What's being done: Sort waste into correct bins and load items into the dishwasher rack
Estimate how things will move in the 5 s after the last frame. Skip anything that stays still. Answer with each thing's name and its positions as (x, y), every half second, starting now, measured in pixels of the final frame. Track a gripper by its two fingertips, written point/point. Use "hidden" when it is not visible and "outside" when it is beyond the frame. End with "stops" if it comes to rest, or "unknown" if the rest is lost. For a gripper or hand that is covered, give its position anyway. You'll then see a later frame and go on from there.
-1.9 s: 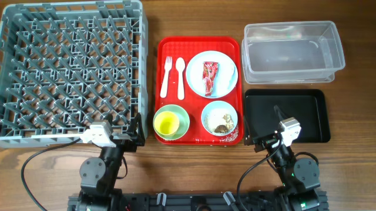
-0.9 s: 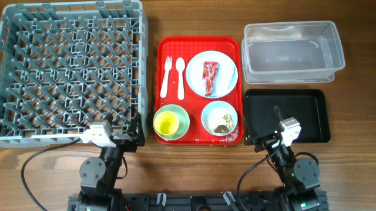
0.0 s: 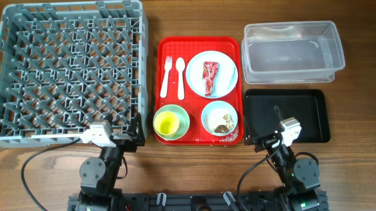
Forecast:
red wrapper: (210, 77) (210, 77) (210, 77) (209, 77) (207, 77) (243, 40) (259, 44) (260, 55) (260, 55) hidden hidden
robot's left gripper: (111, 115)/(138, 114) (115, 110)/(141, 113) (107, 96)/(137, 87) (112, 92)/(142, 81) stops
robot's right gripper: (245, 116)/(274, 106) (243, 118)/(270, 104) (222, 88)/(246, 80) (200, 76)/(226, 73) (204, 79)/(211, 79) (225, 55)/(225, 55) (266, 47)/(282, 51) (217, 66)/(233, 65) (225, 80)/(225, 80) (274, 37)/(276, 37) (241, 41)/(261, 44)

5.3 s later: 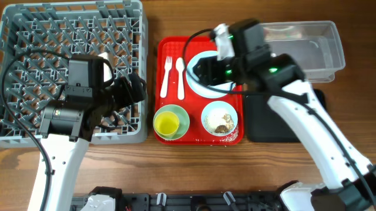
yellow cup: (166, 123) (166, 123) (166, 123) (167, 121) (170, 106) (165, 95) (154, 104) (150, 98) (151, 91) (130, 98) (118, 107)
robot's left gripper: (116, 95)/(144, 85) (120, 99)/(148, 91) (122, 116)/(143, 108) (110, 116)/(133, 101) (122, 101)/(135, 92) (144, 94)/(142, 92) (148, 96)/(146, 95) (151, 98)/(149, 97) (151, 97)/(150, 97) (123, 102)/(135, 94) (110, 122)/(125, 113)
robot's right gripper: (193, 71)/(211, 67) (198, 91)/(218, 89) (191, 101)/(205, 98) (174, 119)/(182, 117) (187, 91)/(188, 91) (173, 85)/(173, 85) (158, 91)/(158, 91) (157, 84)/(157, 84) (159, 86)/(160, 74) (194, 70)/(204, 64) (185, 86)/(202, 81)

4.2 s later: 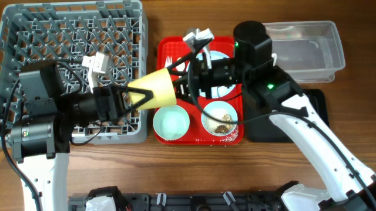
yellow cup: (153, 90) (115, 103) (120, 110) (125, 117) (128, 121) stops
light blue bowl: (219, 118) (219, 118) (219, 118) (219, 118) (219, 118) (221, 117) (230, 114) (247, 108) (265, 103) (269, 100) (265, 99)
rice and food scraps: (220, 123) (220, 123) (220, 123) (220, 123) (220, 123) (223, 121) (231, 121) (250, 122) (268, 124) (275, 124) (275, 125)
robot's left gripper: (149, 94)/(151, 93) (103, 113)/(117, 104) (113, 123)/(132, 113) (96, 103)/(125, 85) (85, 100)/(117, 84) (83, 104)/(115, 88) stops
robot's right gripper: (164, 88)/(170, 70) (192, 79)/(205, 75) (185, 86)/(203, 81) (196, 96)/(220, 93) (203, 113)/(215, 112) (203, 120)/(204, 119) (211, 101)/(211, 101) (251, 101)/(251, 101) (273, 101)/(273, 101) (273, 99)/(273, 99) (264, 101)/(264, 101)

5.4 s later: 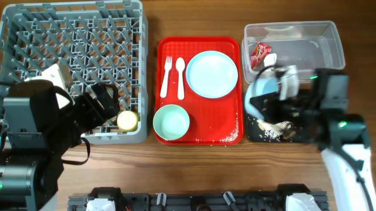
light blue bowl: (261, 98) (243, 106) (226, 114) (223, 116) stops
rice and food scraps: (275, 125) hidden hidden (274, 115) stops
robot's left gripper: (83, 104)/(115, 88) (83, 104)/(115, 88) (83, 104)/(115, 88) (83, 104)/(115, 88) (83, 104)/(115, 88) (83, 104)/(115, 88) (83, 104)/(115, 88) (114, 89)/(144, 76) (175, 107)/(192, 105) (173, 92)/(188, 89) (155, 68)/(168, 66)
robot's right gripper: (249, 101)/(250, 101) (212, 119)/(214, 119) (192, 101)/(218, 94) (214, 93)/(246, 79) (249, 110)/(281, 99) (244, 117)/(273, 106) stops

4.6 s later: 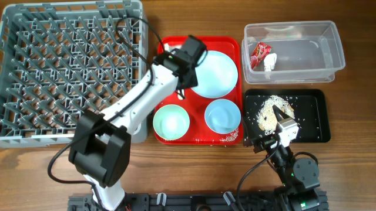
white plastic fork: hidden (166, 77) (167, 77) (160, 72) (151, 70) (136, 76) hidden hidden (133, 77) (133, 77) hidden
white plastic spoon: (180, 77) (180, 77) (180, 77) (180, 77) (180, 77) (180, 77) (180, 77) (179, 76) (157, 69) (135, 75) hidden
robot's left gripper: (171, 81)/(187, 79) (159, 73)/(171, 72) (167, 77)/(172, 77) (171, 76)/(171, 76) (140, 61)/(140, 61) (126, 70)/(142, 69) (170, 69)/(180, 68) (177, 78)/(181, 77) (158, 71)/(158, 71) (124, 71)/(136, 71) (163, 75)/(173, 75)

